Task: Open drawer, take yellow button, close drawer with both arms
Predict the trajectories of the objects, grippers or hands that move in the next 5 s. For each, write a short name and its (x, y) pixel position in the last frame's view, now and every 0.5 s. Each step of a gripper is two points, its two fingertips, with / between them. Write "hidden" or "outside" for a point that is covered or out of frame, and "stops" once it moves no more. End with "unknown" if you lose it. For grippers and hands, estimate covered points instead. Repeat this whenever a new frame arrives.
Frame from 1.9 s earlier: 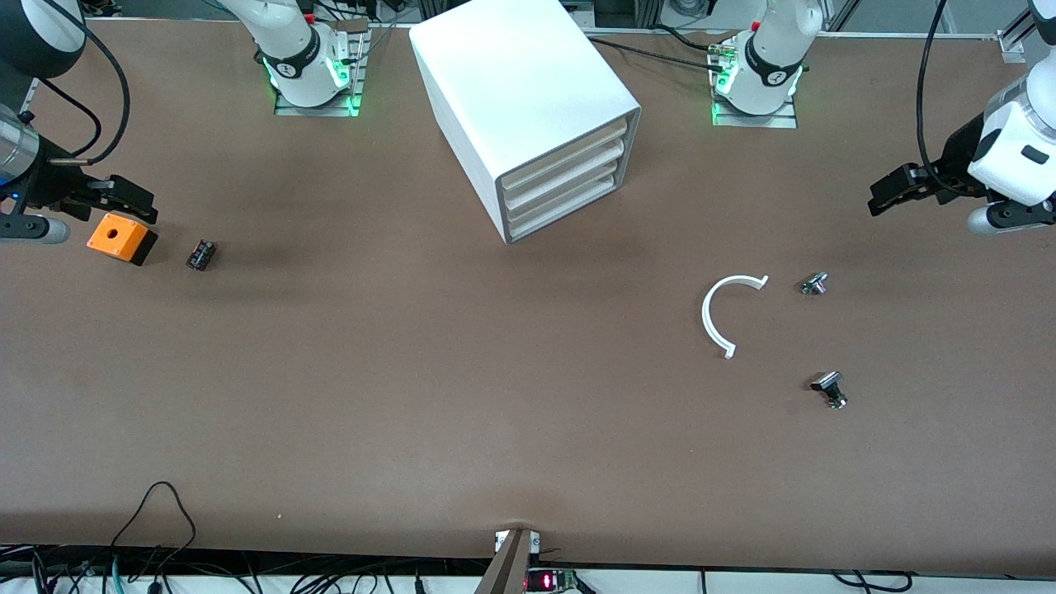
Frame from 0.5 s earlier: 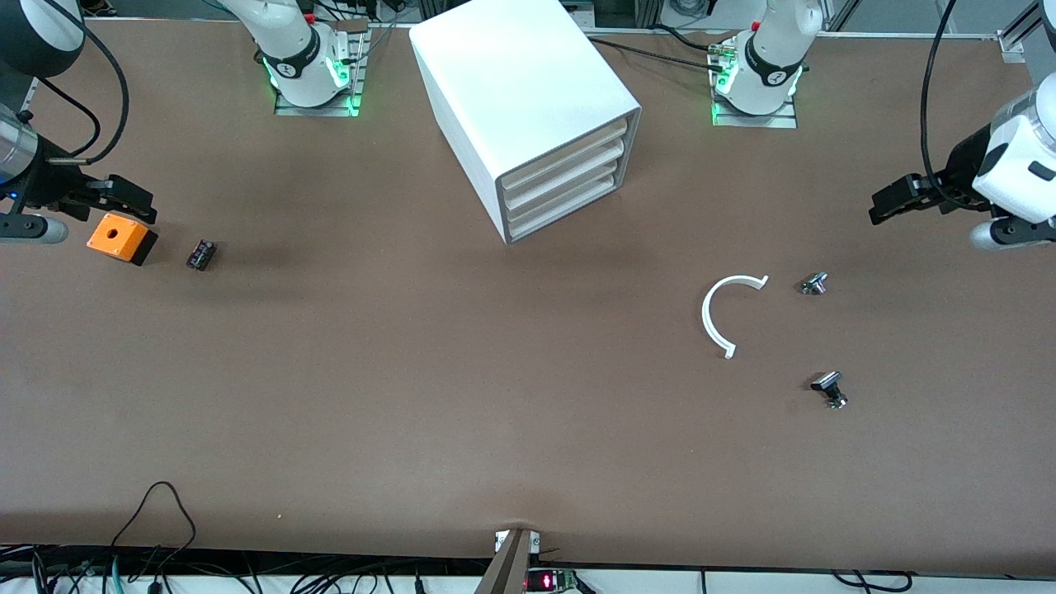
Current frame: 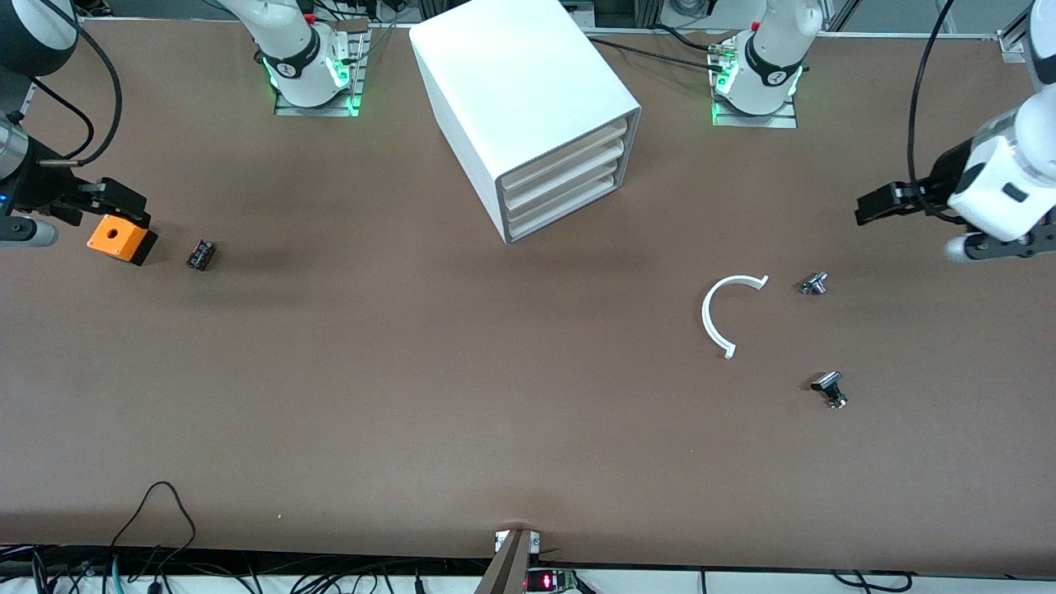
white cabinet drawer: (564, 147) (564, 147) (564, 147) (564, 147) (564, 147) (564, 147) (564, 147) (576, 165) (590, 188) stops
robot's left gripper: (858, 218)/(920, 210) (785, 197)/(821, 193) (706, 188)/(722, 192) (642, 164)/(647, 179) (599, 144)/(605, 162) (580, 135)/(587, 152) (578, 140)/(578, 144) (609, 187)/(610, 191) (629, 213)/(630, 218) (695, 257)/(714, 288) (840, 259)/(881, 295)
robot's right gripper: (82, 220)/(145, 224) (108, 241)/(170, 241) (143, 244)/(203, 237) (227, 250)/(283, 234) (291, 241)/(347, 216) (346, 237)/(388, 192) (386, 239)/(414, 188) (454, 213)/(470, 162) (510, 222)/(520, 172) (564, 229)/(573, 180) (578, 225)/(586, 178)

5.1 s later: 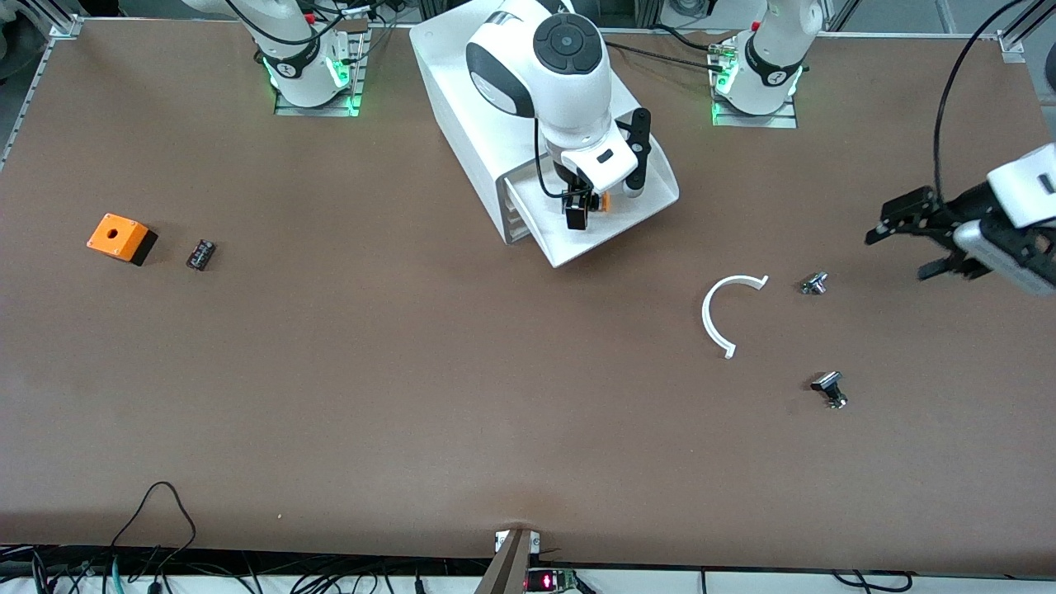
white cabinet drawer: (591, 188) (591, 188) (591, 188) (591, 188) (591, 188) (591, 188) (591, 188) (591, 188) (583, 175) (574, 162) (565, 148)
yellow button with black body: (587, 201) (587, 201) (588, 202) (589, 211) (579, 211) (525, 234) (394, 312) (286, 324) (268, 319) (255, 313) (242, 307)
robot's left gripper: (866, 242)/(914, 275) (896, 200)/(959, 200) (887, 202)/(949, 194) (889, 201)/(951, 191) (892, 204)/(952, 192) (898, 202)/(961, 195) (886, 207)/(948, 202) (803, 243)/(858, 238) (674, 274)/(718, 257) (603, 240)/(643, 220) (554, 179)/(595, 162)
robot's right gripper: (579, 225)/(586, 177) (571, 231)/(577, 186) (569, 231)/(575, 190) (574, 220)/(576, 203) (569, 219)/(572, 202) (512, 240)/(518, 223) (368, 316)/(382, 301) (264, 323)/(278, 311) (227, 302)/(239, 291) (226, 301)/(236, 288) (226, 313)/(237, 297)

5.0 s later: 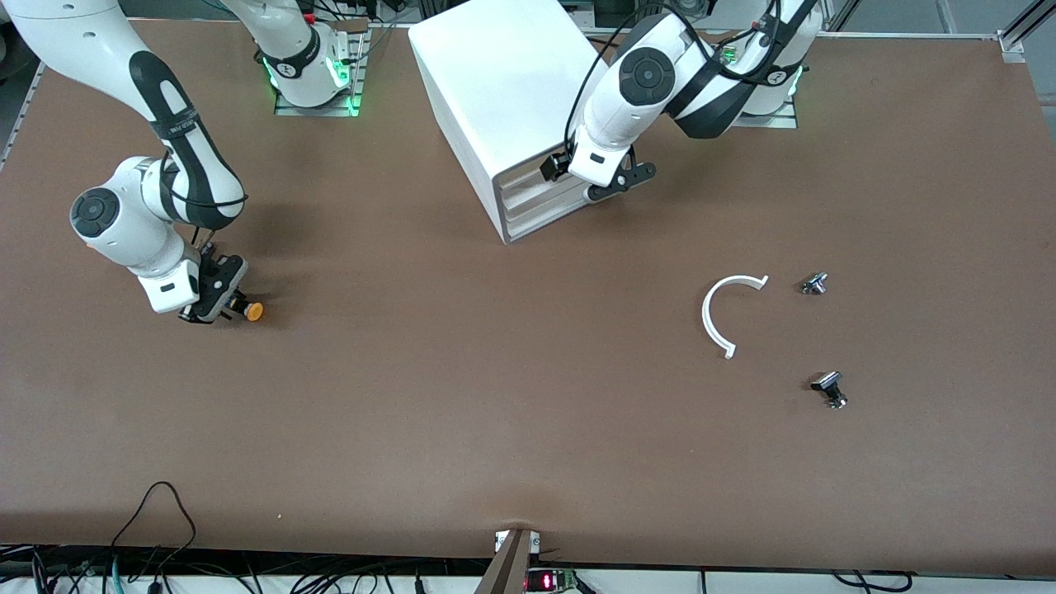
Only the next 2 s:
robot's left gripper: (553, 176)/(593, 160) (581, 203)/(621, 185) (748, 249)/(800, 245) (832, 222)/(892, 217) (858, 220)/(921, 214)
robot's right gripper: (225, 316)/(237, 298) (211, 346)/(238, 302) (244, 348)/(279, 308) (259, 329)/(308, 313) (137, 276)/(199, 270)

